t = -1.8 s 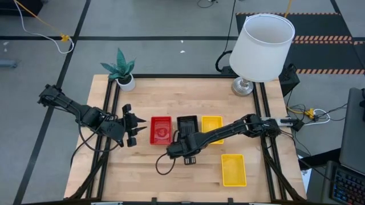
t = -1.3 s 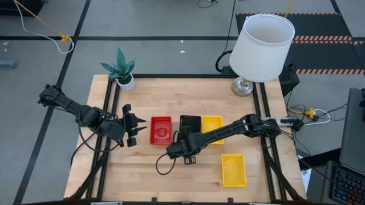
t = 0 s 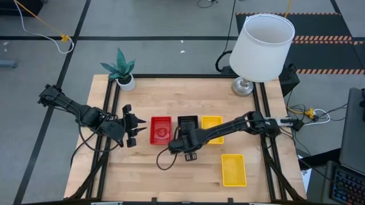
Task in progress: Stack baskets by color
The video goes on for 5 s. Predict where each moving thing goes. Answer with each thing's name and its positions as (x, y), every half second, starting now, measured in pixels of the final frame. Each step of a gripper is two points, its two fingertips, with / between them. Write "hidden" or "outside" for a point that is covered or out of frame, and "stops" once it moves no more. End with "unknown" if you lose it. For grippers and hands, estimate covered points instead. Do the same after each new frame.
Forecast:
robot's left gripper: (146, 122)/(147, 128) (146, 122)/(147, 128) (146, 122)/(147, 128) (146, 122)/(147, 128) (146, 122)/(147, 128) (143, 126)/(144, 131) (143, 121)/(145, 126) (147, 120)/(147, 120) (150, 118)/(150, 118) (151, 116)/(151, 116) (153, 117)/(153, 118)
robot's right gripper: (185, 144)/(184, 137) (183, 142)/(183, 140) (180, 144)/(180, 142) (181, 144)/(181, 142) (180, 146)/(180, 142) (181, 144)/(181, 137) (192, 145)/(191, 137) (200, 141)/(200, 132) (202, 139)/(202, 130) (202, 140)/(203, 130) (216, 156)/(216, 147)

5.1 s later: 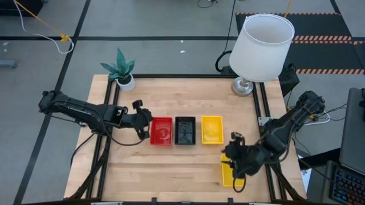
yellow plastic basket: (233, 170) (233, 170) (233, 170) (233, 170) (236, 169) (243, 164) (239, 146) (228, 133) (216, 122) (213, 125) (213, 127)
robot's left gripper: (154, 118)/(154, 118) (153, 119)/(153, 120) (153, 119)/(153, 120) (153, 121)/(153, 121) (154, 121)/(154, 121) (154, 120)/(154, 121) (154, 120)/(154, 121) (151, 118)/(151, 119) (146, 116)/(146, 117) stops
robot's right gripper: (221, 161)/(221, 152) (233, 187)/(233, 179) (234, 188)/(234, 180) (234, 189)/(233, 183) (236, 187)/(236, 187) (245, 181)/(245, 181) (242, 160)/(242, 160) (230, 142)/(230, 142) (216, 136)/(216, 135) (213, 138)/(213, 138) (214, 139)/(214, 138)

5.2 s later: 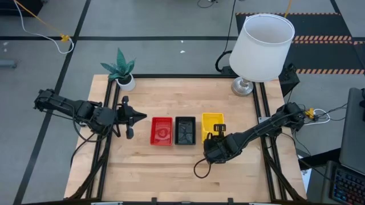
robot's left gripper: (147, 115)/(147, 116) (147, 115)/(147, 116) (147, 116)/(147, 117) (147, 116)/(147, 117) (147, 116)/(147, 117) (148, 115)/(148, 116) (147, 114)/(147, 115) (152, 115)/(152, 116) (153, 113)/(153, 114) (154, 112)/(154, 113) (153, 120)/(153, 121)
robot's right gripper: (213, 140)/(213, 140) (213, 140)/(213, 140) (213, 140)/(213, 139) (213, 140)/(213, 137) (211, 142)/(211, 136) (206, 133)/(206, 128) (212, 121)/(212, 121) (221, 121)/(221, 121) (224, 119)/(224, 119) stops

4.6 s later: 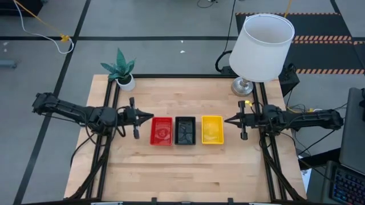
robot's left gripper: (154, 114)/(154, 115) (151, 120)/(151, 121) (147, 121)/(147, 122) (147, 123)/(147, 123) (147, 123)/(147, 124) (147, 124)/(147, 125) (147, 124)/(147, 125) (147, 124)/(147, 125) (146, 123)/(146, 124) (142, 120)/(142, 121) (143, 119)/(143, 120)

